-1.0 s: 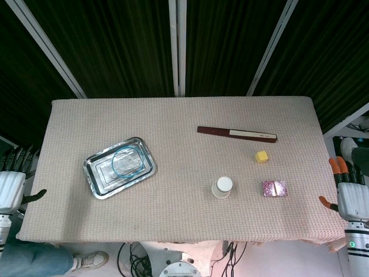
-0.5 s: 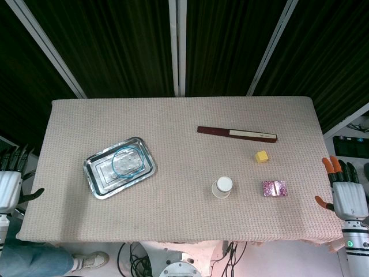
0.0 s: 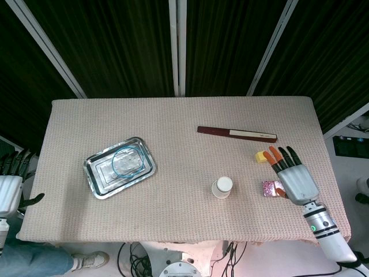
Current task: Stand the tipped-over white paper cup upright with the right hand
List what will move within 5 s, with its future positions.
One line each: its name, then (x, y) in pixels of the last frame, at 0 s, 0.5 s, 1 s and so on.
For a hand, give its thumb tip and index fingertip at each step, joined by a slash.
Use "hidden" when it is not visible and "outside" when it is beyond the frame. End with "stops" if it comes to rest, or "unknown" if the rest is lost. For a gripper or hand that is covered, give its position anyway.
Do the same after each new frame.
white paper cup: (222, 188) (222, 188) (222, 188) (223, 188) (214, 182) (209, 172) (209, 163) (205, 160) stops
right robot hand: (276, 190)/(265, 152) (232, 193)/(213, 170) (222, 194)/(203, 173) (222, 193)/(209, 180) (220, 188)/(210, 173) (212, 179)/(209, 163) (219, 180)/(209, 144) (221, 175)/(201, 144) (208, 171)/(188, 143) (205, 172)/(184, 145) (199, 170)/(182, 144)

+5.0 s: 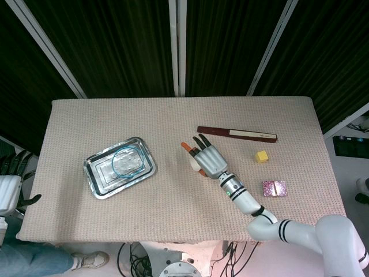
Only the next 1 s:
white paper cup: (202, 160) (196, 164) (205, 172)
right robot hand: (199, 170)/(182, 144) (194, 174)/(194, 138) (204, 181)/(203, 146)

